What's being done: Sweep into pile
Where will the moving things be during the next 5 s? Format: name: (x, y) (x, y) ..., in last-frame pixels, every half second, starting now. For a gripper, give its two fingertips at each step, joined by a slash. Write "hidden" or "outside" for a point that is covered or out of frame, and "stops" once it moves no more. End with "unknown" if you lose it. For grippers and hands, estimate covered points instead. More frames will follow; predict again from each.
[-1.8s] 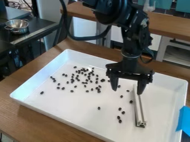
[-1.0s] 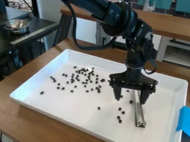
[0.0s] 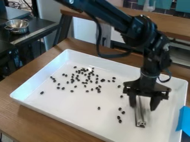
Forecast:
silver aluminium bar: (139, 106) (131, 102) (119, 95) (100, 87) (76, 79) (68, 74) (70, 70) (93, 77) (123, 91) (124, 99) (112, 103)
black beans: (88, 83) (88, 83) (87, 83) (82, 81) (70, 78) (62, 76) (60, 76) (59, 76) stops
black robot gripper: (133, 107)/(152, 111) (126, 102)/(139, 104) (115, 95)/(126, 97) (96, 86)/(106, 88) (73, 76)/(82, 79) (65, 72)/(74, 74) (67, 69)/(76, 71) (89, 77)/(99, 79) (117, 93)/(130, 94) (118, 100)/(131, 102) (107, 102)/(118, 105)

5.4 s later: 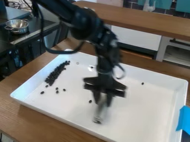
silver aluminium bar: (102, 106) (71, 96) (49, 87) (56, 85) (94, 88) (132, 91) (147, 95) (141, 94) (120, 85) (97, 76) (84, 71)
black beans: (58, 75) (56, 75) (53, 76) (52, 77) (52, 77) (52, 77) (52, 77) (52, 77) (56, 74) (59, 71) (59, 71)
white tray: (107, 96) (107, 96) (107, 96) (107, 96) (107, 96) (107, 96) (107, 96) (107, 96) (109, 94) (111, 92) (111, 92)
black robot gripper: (97, 104)/(108, 107) (67, 92)/(77, 95) (45, 83)/(55, 87) (51, 81)/(62, 85) (89, 85)/(100, 89) (127, 90)/(138, 93) (141, 95)/(153, 98) (136, 94)/(147, 97) (115, 84)/(126, 87) (93, 75)/(103, 77) (80, 70)/(89, 72)

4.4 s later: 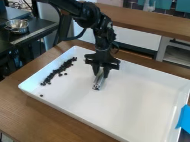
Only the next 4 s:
silver aluminium bar: (100, 77) (87, 72) (76, 70) (71, 72) (69, 72) (67, 70) (82, 76) (122, 93) (147, 103)
black beans: (59, 71) (59, 71) (57, 73) (53, 76) (52, 76) stops
white tray: (110, 92) (111, 92) (110, 93) (108, 95) (107, 95) stops
black robot gripper: (96, 76)/(105, 78) (83, 71)/(91, 73) (72, 69)/(81, 71) (67, 71)/(76, 73) (65, 70)/(74, 73) (63, 69)/(73, 72) (78, 75)/(89, 78) (117, 91)/(130, 94) (141, 101)/(154, 104)

